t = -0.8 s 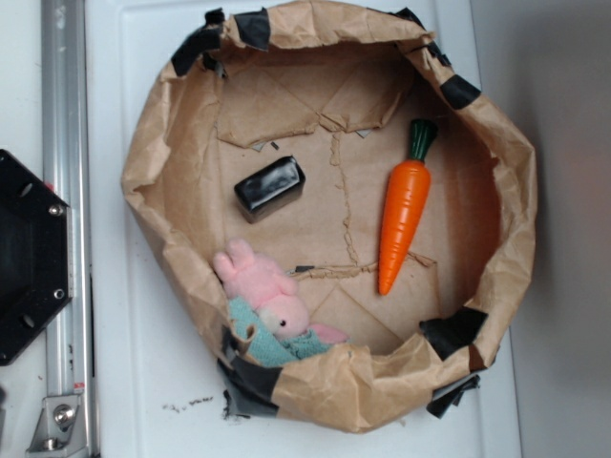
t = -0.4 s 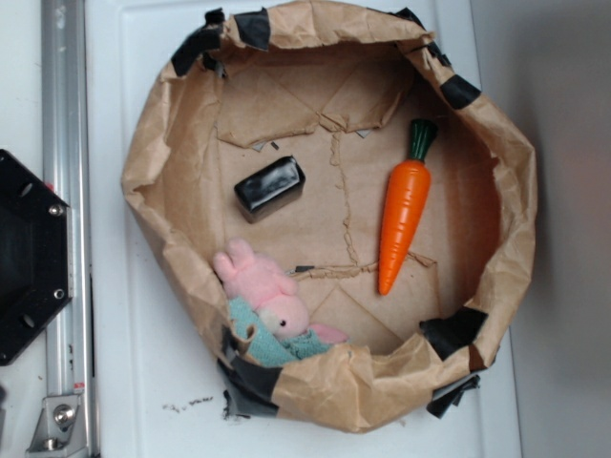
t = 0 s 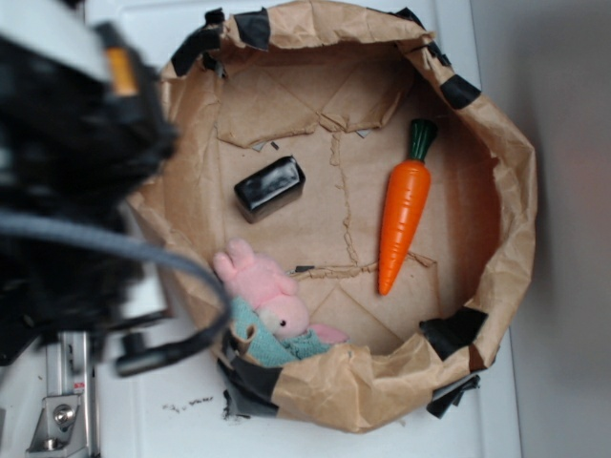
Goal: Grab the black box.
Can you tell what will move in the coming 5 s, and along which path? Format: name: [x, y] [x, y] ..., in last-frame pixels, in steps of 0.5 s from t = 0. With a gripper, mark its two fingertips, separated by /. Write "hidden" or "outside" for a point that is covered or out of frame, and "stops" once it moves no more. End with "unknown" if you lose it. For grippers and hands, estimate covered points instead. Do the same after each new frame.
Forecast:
black box: [270, 189] [270, 189] [270, 189] [270, 189] [270, 189] [270, 189] [270, 189] [270, 189] [276, 204] [287, 207] [278, 178]
robot gripper: outside outside [339, 229]/[304, 153] [341, 230]/[305, 153] [344, 232]/[307, 155] [326, 225]/[293, 155] [309, 218]/[279, 155] [292, 210]/[265, 155] [300, 225]/[278, 179] [316, 226]/[294, 183] [309, 198]/[285, 153]

